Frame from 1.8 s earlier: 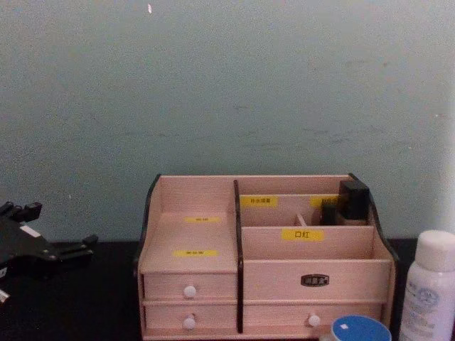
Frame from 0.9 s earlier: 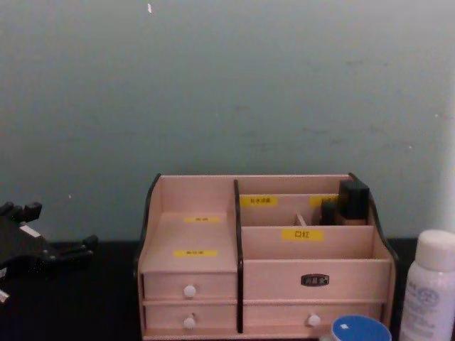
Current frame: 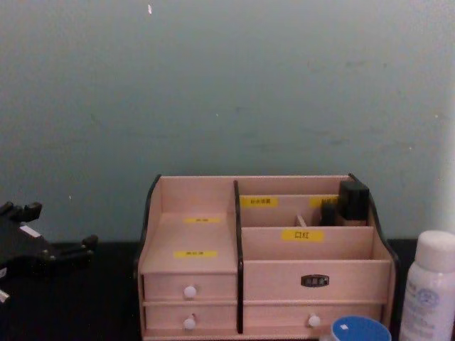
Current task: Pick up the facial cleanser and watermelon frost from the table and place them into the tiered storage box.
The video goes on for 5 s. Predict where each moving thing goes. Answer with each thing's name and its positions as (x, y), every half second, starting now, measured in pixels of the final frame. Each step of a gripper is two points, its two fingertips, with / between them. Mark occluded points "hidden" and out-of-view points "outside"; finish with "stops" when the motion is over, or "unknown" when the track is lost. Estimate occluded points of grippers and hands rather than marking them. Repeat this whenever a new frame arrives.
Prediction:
white spray bottle: (429, 302) (429, 302) (429, 302) (429, 302) (429, 302) (429, 302) (429, 302) (433, 298) (437, 249) (391, 189) (345, 154)
right gripper: outside outside (445, 314)/(454, 290) (426, 312)/(453, 285) (408, 303)/(442, 277) (405, 304)/(439, 278) (410, 299)/(436, 280) (417, 292)/(439, 276) (425, 236)/(446, 224) (378, 176)/(402, 166) (330, 142)/(356, 134)

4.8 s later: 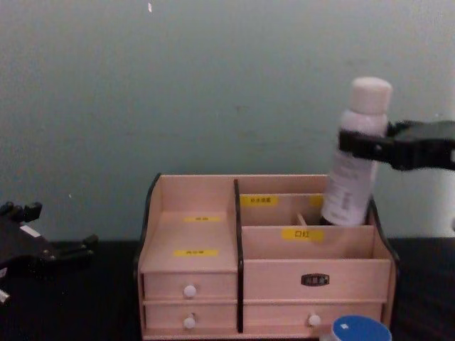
white spray bottle: (357, 153) (327, 156) (297, 160) (288, 169) (283, 180) (281, 189) (282, 197) (281, 200) stops
right gripper: (342, 141)/(368, 133) (313, 144)/(338, 137) (283, 147)/(308, 141) (273, 158)/(298, 151) (267, 170)/(292, 162) (266, 181)/(291, 172) (266, 189)/(291, 181) (264, 190)/(297, 179) (261, 191)/(304, 178) (284, 166)/(327, 151) (329, 238)/(370, 215)

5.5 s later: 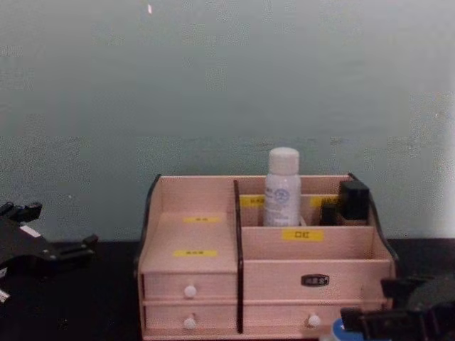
frosted jar with blue lid: (358, 340) (358, 340) (358, 340) (358, 340) (358, 340) (356, 340) (354, 335) (336, 266) (292, 196) (242, 174) (213, 179)
right gripper: (344, 318)/(384, 288) (344, 328)/(381, 301) (344, 337)/(379, 314) (341, 340)/(375, 320) (341, 340)/(374, 320) (339, 340)/(369, 322) (338, 337)/(368, 310) (321, 257)/(350, 236) (277, 187)/(307, 167) (228, 163)/(259, 146) (198, 169)/(229, 153)

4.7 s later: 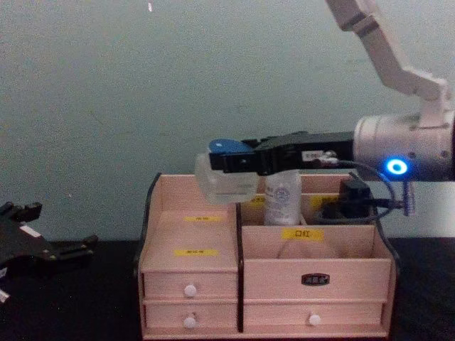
frosted jar with blue lid: (227, 172) (204, 184) (199, 208) (200, 219) (201, 220) stops
right gripper: (213, 161)/(243, 146) (188, 173)/(220, 158) (183, 196)/(214, 181) (183, 207)/(214, 193) (182, 210)/(217, 193) (181, 212)/(219, 194) (200, 172)/(241, 157) (247, 116)/(291, 107) (341, 118)/(391, 112) (391, 167)/(446, 162) (392, 205)/(448, 199)

